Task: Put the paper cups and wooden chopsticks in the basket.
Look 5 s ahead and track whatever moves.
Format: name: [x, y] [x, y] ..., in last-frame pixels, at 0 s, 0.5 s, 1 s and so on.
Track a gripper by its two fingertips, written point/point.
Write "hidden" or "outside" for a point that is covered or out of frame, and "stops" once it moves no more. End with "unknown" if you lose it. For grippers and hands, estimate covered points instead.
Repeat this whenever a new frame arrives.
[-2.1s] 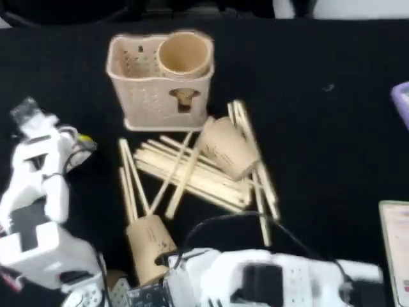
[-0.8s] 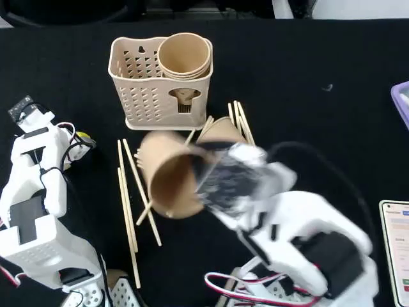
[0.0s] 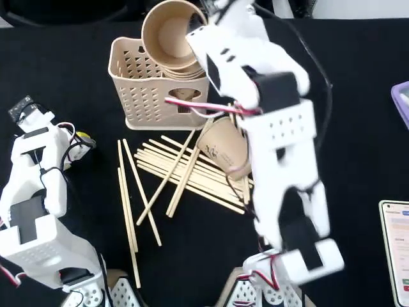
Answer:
brown paper cup: [175, 37] [179, 49] [183, 59] stops
brown paper cup: [228, 148] [228, 148] [228, 148] [228, 148] [228, 148] [226, 145] [257, 146] [284, 148] [288, 148] [288, 148] [287, 118]
wooden chopstick: [238, 153] [238, 153] [238, 153] [238, 153] [238, 153] [238, 153] [251, 153] [258, 153] stops
wooden chopstick: [242, 151] [242, 151] [242, 151] [242, 151] [242, 151] hidden [253, 150] [261, 149] stops
wooden chopstick: [257, 190] [257, 190] [257, 190] [257, 190] [257, 190] hidden hidden hidden hidden [281, 186] [281, 186]
wooden chopstick: hidden hidden [256, 152] [256, 152] [256, 152] hidden [264, 151] [277, 149] [280, 149] [280, 149] [276, 150]
wooden chopstick: hidden hidden hidden [258, 167] [258, 167] hidden [265, 166] [273, 164] stops
right gripper: [194, 15]/[203, 13] [194, 23]/[204, 21] [198, 33]/[211, 31] [216, 56]/[237, 51] [219, 101]/[245, 93] [213, 146]/[240, 138] [239, 147]/[265, 139] [253, 134]/[278, 132] [265, 135]/[282, 132] [276, 139]/[284, 133] [295, 113]/[305, 109]

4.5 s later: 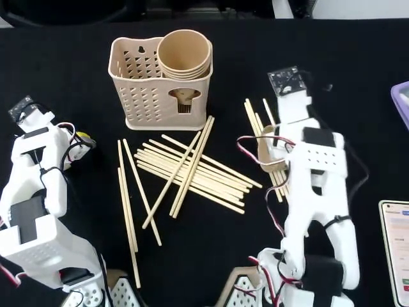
brown paper cup: [288, 148] [287, 118] [244, 73] [180, 33] [182, 35] [184, 39] [184, 49] [183, 54] stops
right gripper: [276, 139]/[284, 133] [295, 113]/[305, 109] [266, 63]/[276, 61] [203, 15]/[213, 14] [203, 18]/[213, 16] [204, 30]/[219, 26] [204, 65]/[226, 57] [194, 117]/[220, 108] [183, 168]/[208, 161] [182, 172]/[205, 167] [183, 173]/[204, 169]

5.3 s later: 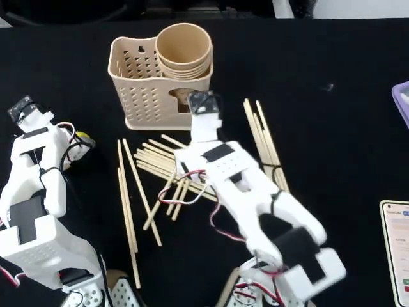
wooden chopstick: [170, 181] [170, 181] [164, 179] [160, 177] stops
wooden chopstick: [187, 164] [189, 164] [184, 162] [180, 161] stops
wooden chopstick: [191, 169] [192, 169] [196, 172] stops
right gripper: [184, 171]/[206, 168] [184, 173]/[199, 170] [195, 168]/[214, 165] [207, 164]/[228, 160] [226, 157]/[249, 151] [266, 150]/[290, 142] [265, 157]/[288, 146] [271, 158]/[290, 147] [272, 158]/[291, 148] [278, 158]/[293, 148] [275, 157]/[290, 149]

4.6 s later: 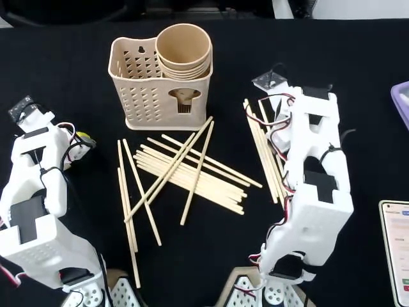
wooden chopstick: [260, 153] [260, 153] [260, 153] [254, 155] stops
wooden chopstick: [262, 148] [262, 148] [262, 148] [256, 150] stops
wooden chopstick: [279, 186] [279, 186] [279, 186] [276, 184] [258, 180] [254, 179] stops
wooden chopstick: [275, 150] [275, 151] [274, 151] [268, 153] [279, 157] [285, 160] [284, 159] [283, 159] [282, 160] [285, 156] [296, 131]
wooden chopstick: [272, 164] [272, 164] [272, 164] [271, 162] [280, 163] [284, 166] [285, 167] [283, 166] [282, 166] [286, 163] [298, 141]
right gripper: [279, 157]/[294, 148] [274, 157]/[289, 149] [270, 157]/[284, 150] [273, 159]/[285, 152] [279, 163]/[291, 155] [281, 169]/[294, 160] [270, 175]/[291, 162] [269, 174]/[288, 162] [272, 171]/[285, 162] [279, 165]/[287, 159] [292, 133]/[300, 129]

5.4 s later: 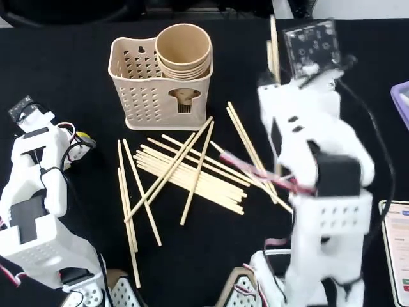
wooden chopstick: [128, 196] [128, 196] [128, 196] [128, 196] [128, 196] [128, 196] [128, 196] [128, 196] [123, 195] [114, 191] [83, 178]
wooden chopstick: [129, 228] [129, 228] [129, 228] [129, 228] [129, 228] [129, 228] [129, 228] [129, 228] [128, 227] [118, 223] [90, 209]
wooden chopstick: [276, 88] [166, 13] [130, 6] [127, 37] [125, 67] [128, 80] [131, 84] stops
wooden chopstick: [275, 109] [167, 22] [132, 12] [141, 36] [150, 60] [154, 66] stops
left gripper: [91, 138]/[95, 144] [91, 138]/[95, 144] [91, 138]/[95, 144] [91, 138]/[95, 144] [91, 138]/[95, 144] [84, 156]/[103, 149] [85, 174]/[116, 157] [98, 184]/[130, 170] [107, 180]/[125, 175] [104, 177]/[115, 173] [74, 165]/[82, 161]
right gripper: [268, 73]/[279, 70] [157, 15]/[173, 13] [121, 0]/[133, 0] [124, 13]/[144, 9] [127, 26]/[155, 17] [186, 80]/[214, 73] [230, 129]/[257, 122] [230, 153]/[256, 147] [230, 157]/[256, 152] stops

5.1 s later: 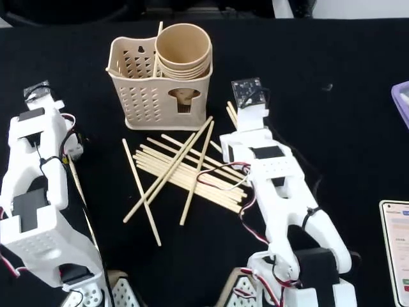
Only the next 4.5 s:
wooden chopstick: [76, 175] [78, 177] [81, 178] [78, 136] [75, 83] [79, 35] [110, 15] [123, 38] [136, 62] [140, 67]
wooden chopstick: [84, 206] [83, 200] [82, 193] [79, 147] [76, 90] [81, 39] [113, 19] [125, 42] [140, 77] [144, 84]
left gripper: [66, 162]/[74, 159] [71, 169]/[80, 164] [76, 175]/[86, 170] [68, 123]/[78, 119] [56, 57]/[67, 53] [55, 3]/[66, 0] [92, 1]/[100, 0] [102, 9]/[117, 5] [78, 37]/[104, 29] [72, 131]/[92, 120]
right gripper: [230, 157]/[256, 152] [230, 157]/[256, 152] [230, 157]/[256, 152] [230, 158]/[256, 153] [230, 159]/[256, 154] [230, 159]/[256, 154] [230, 159]/[256, 154] [230, 159]/[256, 154] [230, 158]/[256, 153] [210, 168]/[233, 158]

